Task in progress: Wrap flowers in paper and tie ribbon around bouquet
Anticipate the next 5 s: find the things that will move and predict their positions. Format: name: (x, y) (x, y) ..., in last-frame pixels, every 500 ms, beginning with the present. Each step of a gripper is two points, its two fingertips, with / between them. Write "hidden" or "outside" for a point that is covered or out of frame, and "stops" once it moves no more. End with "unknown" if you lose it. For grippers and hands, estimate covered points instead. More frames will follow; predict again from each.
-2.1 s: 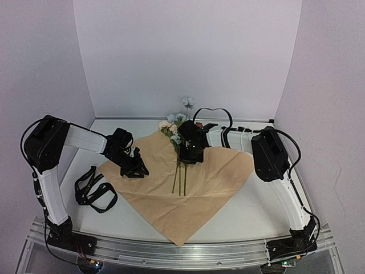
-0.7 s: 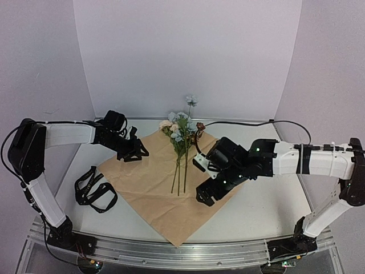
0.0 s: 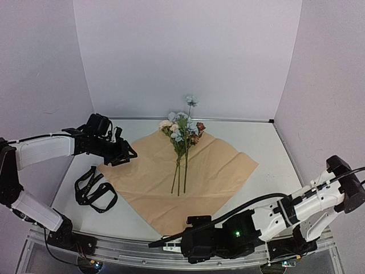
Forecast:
tan and green wrapping paper: (179, 180) (179, 180) (179, 173) (179, 168) (178, 167) (177, 165) (178, 166) (178, 167) (178, 167) (178, 167) (180, 170)
left gripper: (129, 161)/(137, 156) (127, 159)/(135, 154) (128, 155)/(135, 150) (131, 153)/(138, 148) (135, 162)/(141, 158) (145, 176)/(149, 173) (148, 183)/(152, 181) (148, 186)/(152, 183) (148, 186)/(151, 183) (150, 187)/(154, 185) (156, 192)/(159, 191)
right gripper: (178, 243)/(188, 248) (176, 242)/(181, 244) (178, 218)/(181, 220) (175, 180)/(178, 182) (173, 170)/(176, 171) (172, 164)/(175, 166) (179, 157)/(185, 162) (190, 165)/(195, 170) (200, 183)/(204, 186) (213, 196)/(217, 198) (230, 204)/(236, 206)

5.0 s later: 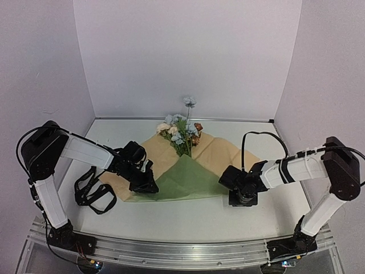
bunch of artificial flowers: (181, 140) (182, 139) (182, 138) (183, 138) (184, 139) (185, 140) (186, 141) (190, 141) (193, 142) (195, 142) (196, 143)
left gripper: (156, 192)/(159, 191) (155, 191)/(157, 189) (154, 190)/(157, 188) (155, 189)/(158, 187) (168, 182)/(173, 180) (199, 199)/(202, 197) (207, 199)/(210, 197) (209, 200)/(211, 198) (212, 201)/(214, 199) (211, 199)/(213, 197) (212, 193)/(214, 192)
right gripper: (230, 204)/(236, 206) (236, 195)/(244, 200) (232, 187)/(241, 201) (234, 191)/(241, 201) (234, 195)/(238, 199) (236, 196)/(238, 198) (237, 198)/(238, 200) (232, 190)/(234, 193) (230, 186)/(232, 188) (232, 187)/(233, 190) (232, 189)/(233, 191)

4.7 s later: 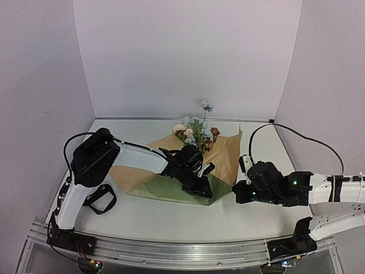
tan and green wrapping paper: (182, 167) (183, 169) (184, 170) (186, 172) (187, 173) (184, 173) (179, 172) (177, 172) (175, 172) stops
left gripper: (210, 198)/(213, 196) (213, 190)/(215, 188) (215, 182)/(217, 180) (208, 165)/(210, 163) (176, 186)/(178, 184) (163, 201)/(165, 199) (164, 201)/(166, 199) (167, 191)/(170, 187) (170, 179)/(174, 173) (174, 166)/(179, 158) (173, 167)/(177, 162)
right gripper: (232, 188)/(233, 190) (232, 189)/(233, 192) (232, 191)/(233, 193) (237, 190)/(238, 193) (244, 187)/(245, 190) (228, 185)/(229, 187) (201, 182)/(203, 184) (191, 181)/(193, 183) (186, 180)/(188, 183) (181, 180)/(182, 183) (182, 183)/(188, 187)

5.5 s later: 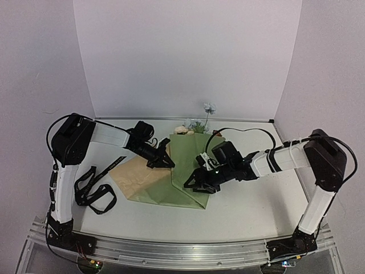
left gripper: (173, 168)/(175, 166) (166, 165)/(171, 162) (162, 161)/(169, 158) (173, 172)/(178, 169) (175, 188)/(178, 185) (174, 188)/(177, 187) (174, 188)/(177, 187) (174, 189)/(176, 187) (173, 189)/(176, 186) (173, 188)/(176, 186) (156, 192)/(160, 188)
right gripper: (184, 186)/(193, 191) (184, 190)/(193, 195) (185, 194)/(193, 200) (184, 194)/(193, 200) (187, 191)/(195, 198) (193, 181)/(201, 189) (202, 162)/(207, 172) (214, 143)/(217, 155) (215, 142)/(219, 153) (211, 146)/(219, 157) (198, 162)/(206, 170)

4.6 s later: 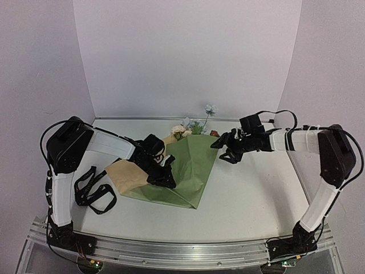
left gripper: (173, 188)/(176, 186) (153, 192)/(157, 189) (134, 196)/(139, 191) (123, 197)/(128, 192) (123, 195)/(126, 191) (122, 195)/(125, 192) (122, 194)/(124, 192) (122, 189)/(124, 186) (123, 184)/(125, 181) (122, 185)/(124, 182) (121, 186)/(123, 183)
right gripper: (210, 146)/(219, 158) (196, 164)/(204, 172) (182, 183)/(189, 187) (172, 193)/(178, 195) (168, 194)/(173, 196) (167, 195)/(172, 197) (165, 196)/(170, 197) (160, 199)/(165, 200) (157, 204)/(161, 205) stops

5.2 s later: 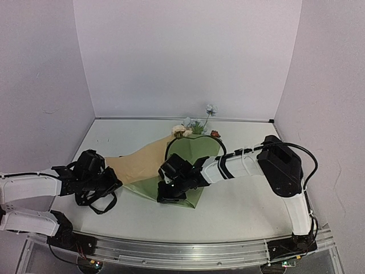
tan and green wrapping paper: (168, 168) (175, 166) (179, 166) (177, 166) (173, 166) (170, 168) (169, 169) (169, 169) (169, 169) (171, 167) (179, 165)
left gripper: (121, 186)/(123, 184) (139, 175)/(140, 172) (149, 171)/(149, 168) (160, 171)/(160, 168) (159, 175)/(161, 172) (136, 188)/(140, 182) (121, 194)/(127, 186) (123, 193)/(128, 185) (126, 191)/(130, 184) (130, 180)/(132, 177) (151, 174)/(152, 172)
right gripper: (157, 200)/(161, 203) (158, 200)/(162, 203) (158, 199)/(162, 201) (182, 192)/(186, 193) (203, 185)/(208, 187) (202, 184)/(207, 186) (202, 183)/(207, 185) (202, 183)/(207, 185) (202, 183)/(207, 185) (201, 183)/(206, 185) (195, 183)/(201, 185)

